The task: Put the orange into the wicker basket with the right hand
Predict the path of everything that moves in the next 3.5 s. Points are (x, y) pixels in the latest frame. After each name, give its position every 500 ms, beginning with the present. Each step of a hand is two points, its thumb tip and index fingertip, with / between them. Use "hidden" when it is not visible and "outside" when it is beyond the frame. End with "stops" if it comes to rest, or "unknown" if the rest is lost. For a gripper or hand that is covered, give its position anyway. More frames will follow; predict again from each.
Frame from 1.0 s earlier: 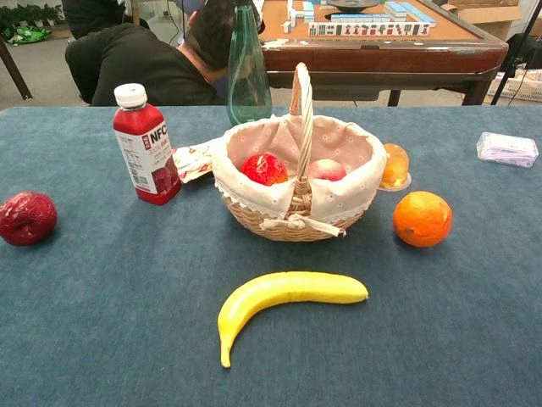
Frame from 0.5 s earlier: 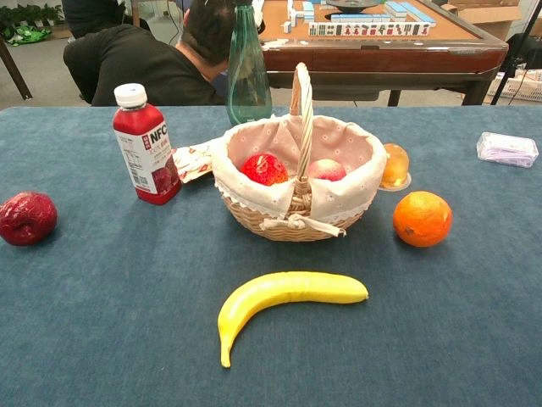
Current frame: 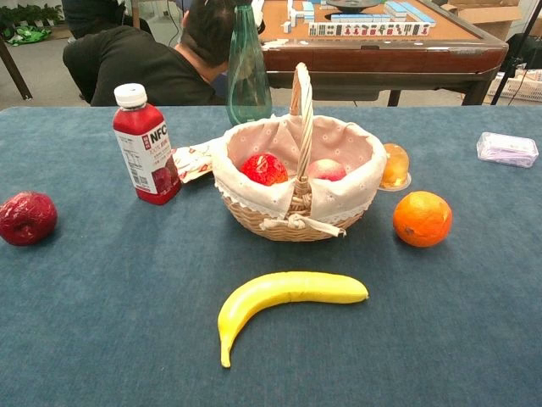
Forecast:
orange: (422, 219) (422, 219) (422, 219) (423, 220) (445, 187) (423, 132) (358, 152) (334, 180)
right robot hand: outside (540, 212)/(505, 137) (463, 232)/(416, 153) (440, 245)/(404, 193) (462, 213)/(422, 161) (440, 160)/(400, 105) (403, 147)/(360, 76) (414, 142)/(368, 61)

